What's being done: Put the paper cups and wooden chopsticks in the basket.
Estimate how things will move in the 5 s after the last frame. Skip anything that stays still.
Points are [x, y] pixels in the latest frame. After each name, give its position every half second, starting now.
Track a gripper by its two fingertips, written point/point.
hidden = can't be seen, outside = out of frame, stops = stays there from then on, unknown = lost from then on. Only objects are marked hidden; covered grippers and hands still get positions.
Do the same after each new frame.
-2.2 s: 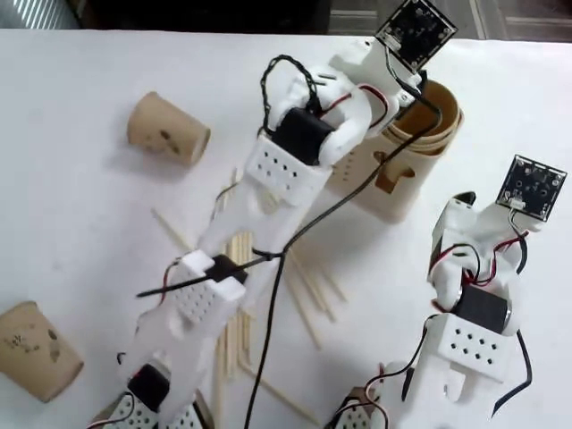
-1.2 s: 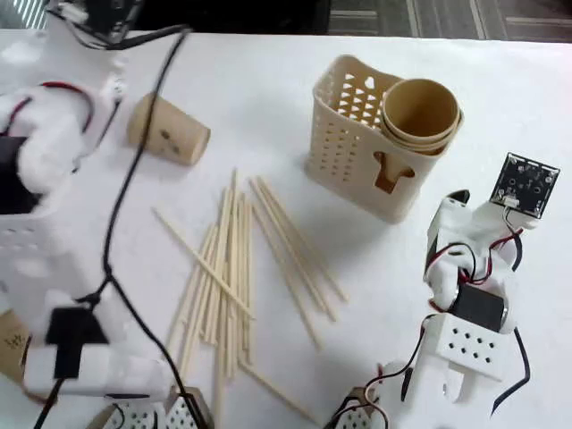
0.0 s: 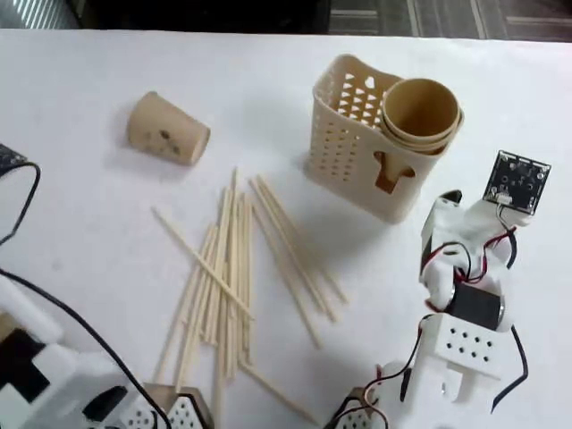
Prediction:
brown paper cup: [36, 350] [36, 350] [36, 350] hidden hidden [20, 195] [128, 88] [286, 50] [398, 46] [422, 69] [425, 98]
left gripper: [18, 344]/[0, 308] [22, 349]/[4, 323] [23, 351]/[7, 334] [14, 340]/[6, 331] [25, 284]/[17, 277] [40, 217]/[31, 210] [152, 98]/[141, 92] [307, 63]/[298, 57] [416, 64]/[407, 57] [438, 85]/[429, 79] [440, 101]/[424, 91]
right gripper: [459, 190]/[471, 199] [458, 191]/[469, 200] [457, 191]/[468, 200] [456, 191]/[468, 200] [456, 191]/[467, 200] [456, 191]/[467, 200] [461, 193]/[472, 202] [464, 194]/[476, 203] [469, 195]/[480, 204] stops

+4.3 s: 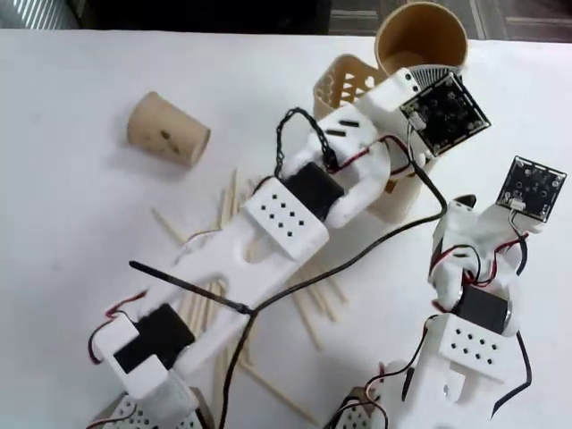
brown paper cup: [418, 54] [427, 91] [421, 108] stops
brown paper cup: [167, 129] [167, 129] [167, 129] [167, 129] [167, 129] [167, 129] [167, 129] [167, 129] [178, 135] [188, 141] [207, 147]
left gripper: [434, 73]/[425, 67] [443, 104]/[434, 97] [434, 98]/[409, 82] [265, 71]/[230, 56] [159, 90]/[127, 80] [148, 109]/[119, 96] [153, 124]/[127, 107] [159, 139]/[136, 118] [162, 141]/[146, 123] [165, 142]/[155, 128] [190, 154]/[183, 141]

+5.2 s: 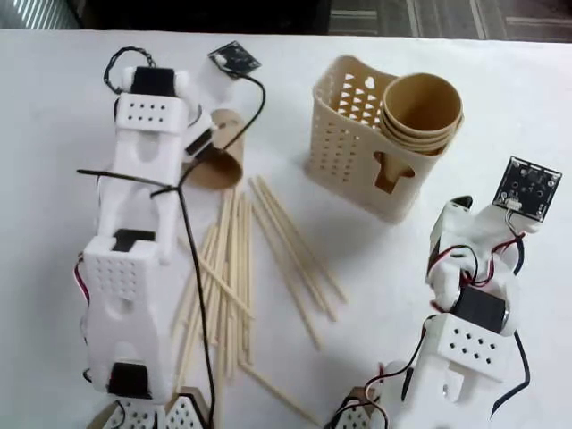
brown paper cup: [216, 150] [221, 143] [262, 103] [343, 84] [409, 113] [413, 112] [418, 105] [421, 98] [425, 100] [424, 104] [421, 109]
left gripper: [206, 161]/[198, 148] [210, 149]/[203, 138] [246, 109]/[238, 98] [320, 93]/[311, 81] [387, 118]/[378, 107] [400, 110]/[391, 100] [408, 92]/[400, 82] [429, 71]/[412, 61] [444, 60]/[419, 53] [444, 63]/[420, 57] [418, 94]/[403, 84]

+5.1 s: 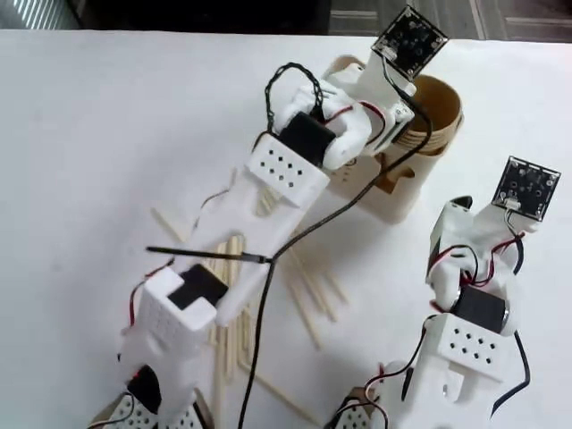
wooden chopstick: [289, 246] [289, 246] [289, 246] [289, 246] [289, 246] [289, 246] [289, 245] [289, 244] [286, 237] [276, 210] [267, 153]
wooden chopstick: [298, 253] [298, 253] [298, 253] [298, 253] [298, 253] [298, 253] [297, 252] [296, 249] [292, 242] [281, 213] [271, 155]
wooden chopstick: [287, 278] [287, 278] [287, 278] [287, 278] [287, 278] [287, 278] [289, 274] [294, 265] [293, 253] [281, 236] [269, 232]
left gripper: [409, 104]/[397, 93] [413, 89]/[393, 77] [269, 40]/[225, 25] [143, 108]/[102, 100] [92, 181]/[59, 178] [131, 232]/[111, 230] [136, 238]/[122, 235] [140, 239]/[126, 236] stops
right gripper: [469, 197]/[481, 206] [469, 197]/[481, 206] [466, 195]/[480, 204] [381, 219]/[402, 216] [311, 231]/[336, 219] [275, 227]/[300, 214] [265, 229]/[288, 218] [270, 226]/[284, 218] [271, 218]/[279, 213] [264, 192]/[272, 187] [260, 134]/[269, 130]

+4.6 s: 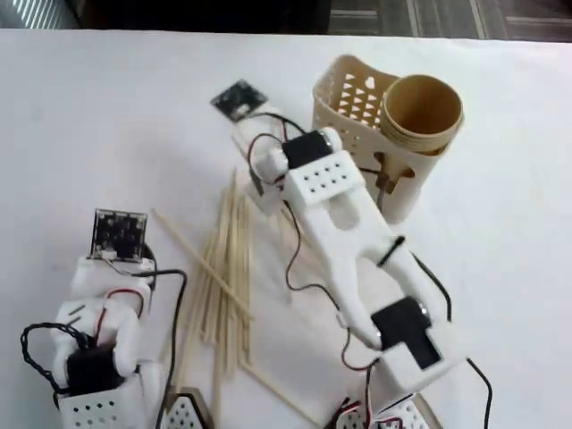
wooden chopstick: [273, 200] [265, 141] [289, 67] [307, 72] [325, 77] [340, 86] [343, 113] [344, 123] stops
wooden chopstick: [277, 203] [269, 143] [293, 63] [311, 63] [328, 63] [346, 68] [362, 94] [368, 105] stops
wooden chopstick: [293, 236] [293, 236] [293, 236] [293, 236] [293, 236] [293, 236] [293, 236] [293, 236] [283, 241] [278, 244] [277, 246]
wooden chopstick: [277, 232] [267, 232] stops
right gripper: [262, 183]/[270, 179] [259, 122]/[268, 118] [285, 22]/[299, 20] [312, 21]/[329, 20] [339, 20]/[360, 20] [352, 44]/[377, 43] [313, 166]/[337, 158] [266, 231]/[291, 219] [260, 228]/[280, 219] [257, 225]/[274, 217] [255, 220]/[271, 213]

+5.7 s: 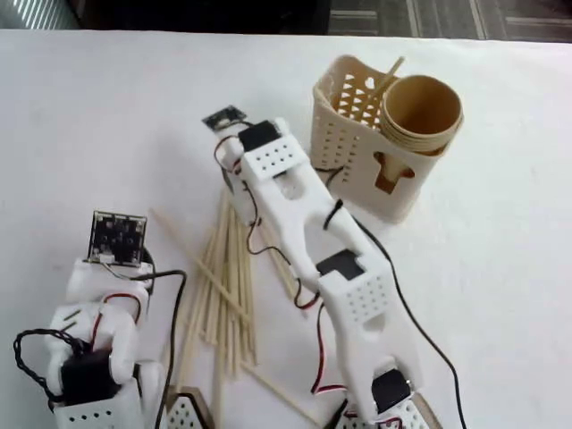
wooden chopstick: [276, 248] [278, 248] [278, 248] [278, 248] [278, 248] [278, 240] [279, 190] [303, 97] [365, 42] [366, 63] [366, 76]
wooden chopstick: [266, 233] [269, 233] [269, 232] [270, 232] [270, 232] [270, 225] [272, 177] [297, 83] [367, 31] [368, 52] [368, 64]
right gripper: [254, 214]/[267, 208] [258, 217]/[268, 213] [257, 214]/[267, 209] [253, 208]/[266, 203] [257, 210]/[265, 206] [257, 203]/[265, 200] [261, 159]/[268, 156] [294, 70]/[302, 67] [368, 4]/[378, 2] [365, 14]/[381, 13] [363, 20]/[382, 20]

